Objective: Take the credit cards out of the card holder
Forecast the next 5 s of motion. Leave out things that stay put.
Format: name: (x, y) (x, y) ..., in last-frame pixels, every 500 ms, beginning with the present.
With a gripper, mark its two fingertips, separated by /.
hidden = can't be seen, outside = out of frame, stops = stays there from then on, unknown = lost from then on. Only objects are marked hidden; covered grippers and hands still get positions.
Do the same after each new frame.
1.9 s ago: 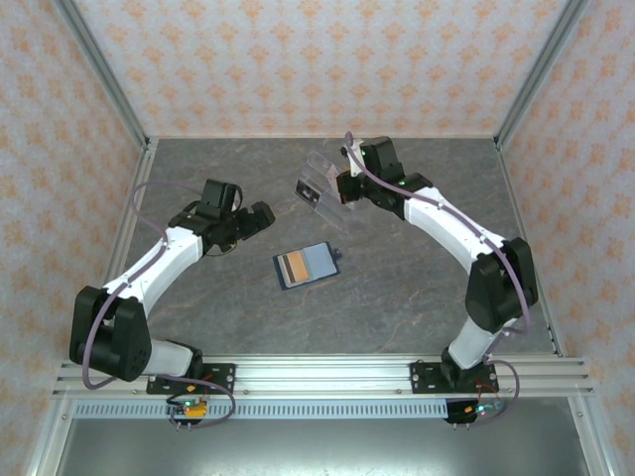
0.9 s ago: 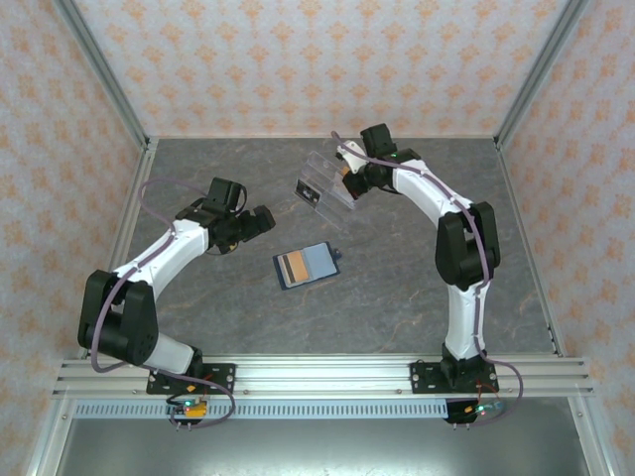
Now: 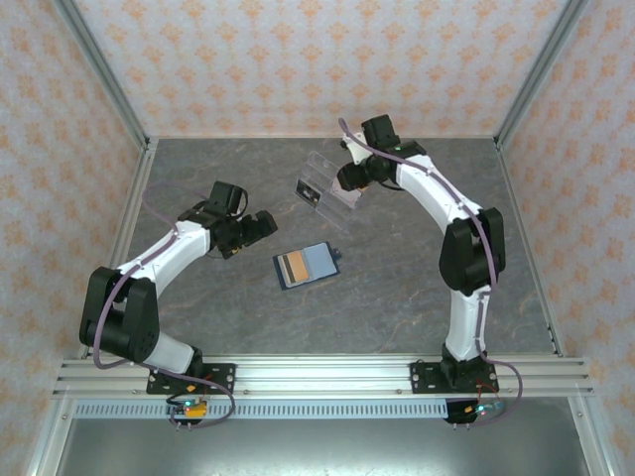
dark blue card holder: (307, 266) (307, 266) (307, 266) (315, 263) (319, 262) stops
orange card with black stripe: (295, 267) (295, 267) (295, 267) (304, 262) (310, 260) stops
robot's left gripper: (242, 246)/(271, 230) (241, 254)/(269, 237) (240, 256)/(269, 238) (244, 255)/(273, 238) (283, 256)/(299, 248) (296, 253)/(301, 249) (298, 253)/(301, 252) (299, 254)/(300, 254) stops
robot's right gripper: (342, 181)/(355, 175) (309, 230)/(324, 226) (300, 254)/(315, 253) (319, 248)/(333, 251) (315, 248)/(325, 251) (317, 251)/(323, 253) (317, 252)/(322, 254) (317, 253)/(321, 254) (317, 252)/(320, 254) (321, 253)/(321, 253) (326, 254)/(327, 255)

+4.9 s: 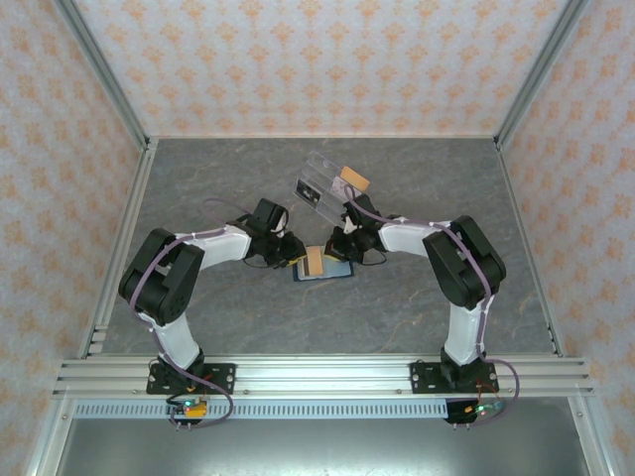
orange card with black stripe: (313, 261) (314, 262) (315, 262) (317, 262) (320, 260) (321, 260) (321, 260) (321, 259) (321, 254) (323, 241) (323, 212)
robot's left gripper: (299, 258)/(304, 256) (301, 260)/(303, 258) (304, 260)/(304, 260) (305, 260)/(305, 260) (303, 260)/(305, 259) (301, 259)/(305, 257) (309, 260)/(311, 259) (311, 261)/(311, 261) (310, 260)/(311, 260) (302, 249)/(313, 243) (300, 214)/(312, 201)
robot's right gripper: (326, 254)/(327, 254) (321, 254)/(326, 257) (321, 257)/(324, 259) (322, 258)/(323, 259) (328, 255)/(328, 255) (331, 254)/(331, 254) (330, 254)/(331, 254) (324, 252)/(328, 254) (329, 251)/(329, 251) (332, 237)/(332, 237) (333, 201)/(333, 201)

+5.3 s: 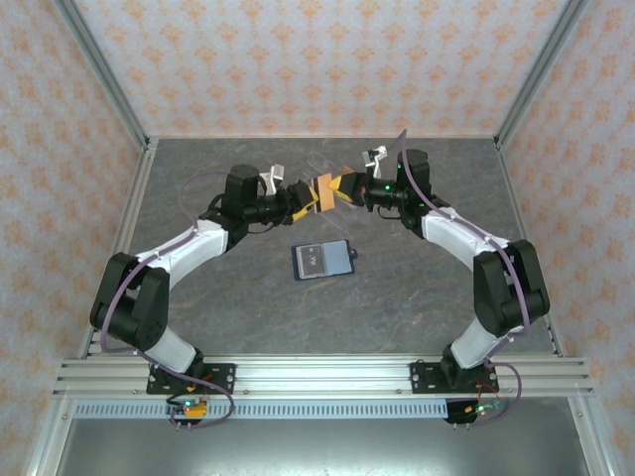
orange card with black stripe: (322, 193) (320, 187) (322, 183) (337, 177) (348, 169) (352, 167) (354, 175) stops
robot's left gripper: (311, 207)/(318, 198) (317, 191)/(317, 191) (318, 187)/(318, 187) (311, 202)/(319, 190) (262, 222)/(288, 205) (252, 226)/(281, 212) (253, 230)/(283, 215) (255, 230)/(284, 216) (250, 237)/(280, 222) (247, 243)/(277, 228) (250, 245)/(279, 229)
robot's right gripper: (331, 186)/(331, 186) (330, 182)/(331, 183) (326, 181)/(327, 186) (335, 181)/(335, 181) (353, 169)/(353, 169) (352, 168)/(352, 168) (354, 171)/(355, 170) (352, 175)/(359, 170) (344, 187)/(362, 182) (316, 244)/(333, 242) (318, 255)/(333, 254)

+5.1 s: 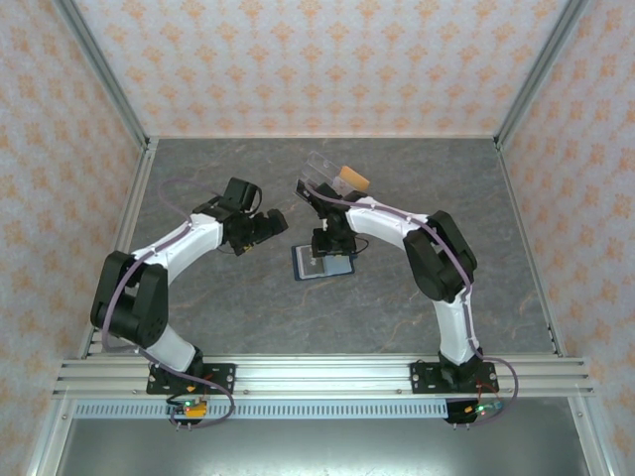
black card: (312, 260) (313, 259) (315, 259) (316, 259) (316, 258) (308, 260) (315, 258) (322, 257) stops
robot's left gripper: (253, 244)/(281, 229) (271, 245)/(292, 235) (294, 251)/(305, 245) (303, 256)/(310, 253) (308, 251)/(308, 251) (302, 250)/(309, 248) (318, 245)/(330, 238) (301, 245)/(314, 237) (290, 247)/(303, 239) (291, 248)/(303, 241) (298, 253)/(308, 247)
robot's right gripper: (320, 255)/(335, 254) (323, 255)/(336, 254) (324, 255)/(336, 254) (325, 255)/(336, 254) (322, 255)/(335, 255) (323, 238)/(336, 241) (344, 223)/(356, 228) (340, 230)/(351, 232) (320, 255)/(331, 255) (322, 257)/(334, 257) (322, 258)/(336, 258)

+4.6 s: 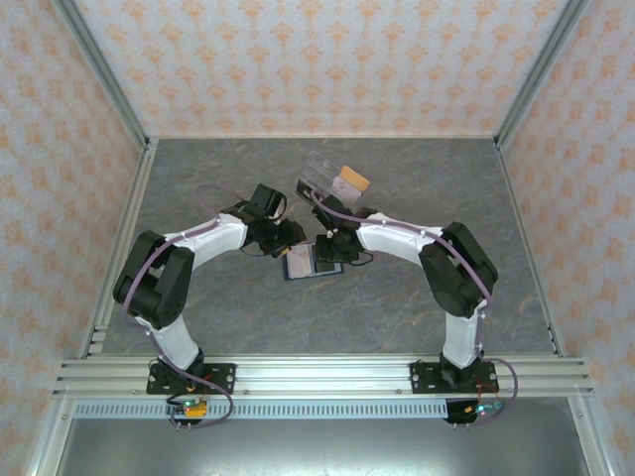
robot's left gripper: (291, 248)/(303, 241) (300, 253)/(309, 248) (307, 255)/(312, 252) (311, 254)/(316, 250) (311, 254)/(318, 250) (314, 252)/(318, 250) (314, 252)/(317, 251) (315, 251)/(316, 250) (312, 253)/(313, 252) stops

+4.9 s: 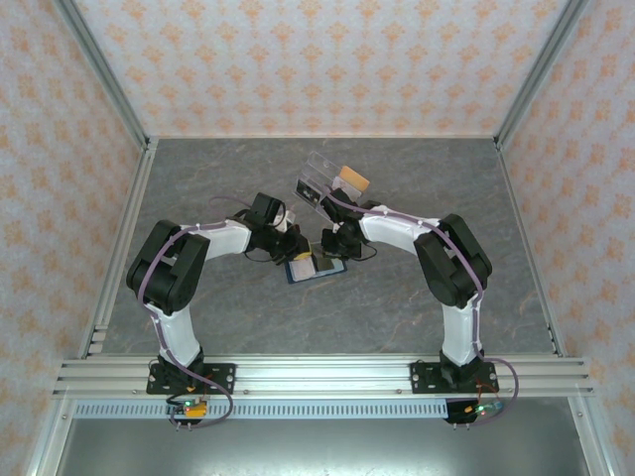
black card: (321, 257) (319, 257) (317, 258) (313, 258) (308, 244) (305, 221) (306, 205) (311, 195) (316, 184) (306, 185) (305, 185)
robot's left gripper: (310, 253)/(311, 253) (305, 253)/(305, 253) (305, 254)/(311, 250) (310, 255)/(310, 255) (292, 251)/(292, 251) (291, 222)/(291, 222) (296, 198)/(296, 198) (292, 200)/(294, 198) (247, 230)/(272, 212) (230, 237)/(259, 220) (232, 241)/(261, 224)
robot's right gripper: (330, 256)/(333, 257) (330, 256)/(333, 257) (330, 257)/(333, 257) (330, 257)/(333, 257) (326, 255)/(332, 256) (311, 207)/(328, 216) (302, 199)/(311, 209) (310, 202)/(310, 202) (323, 186)/(323, 186) (307, 182)/(307, 182) (308, 184)/(308, 184)

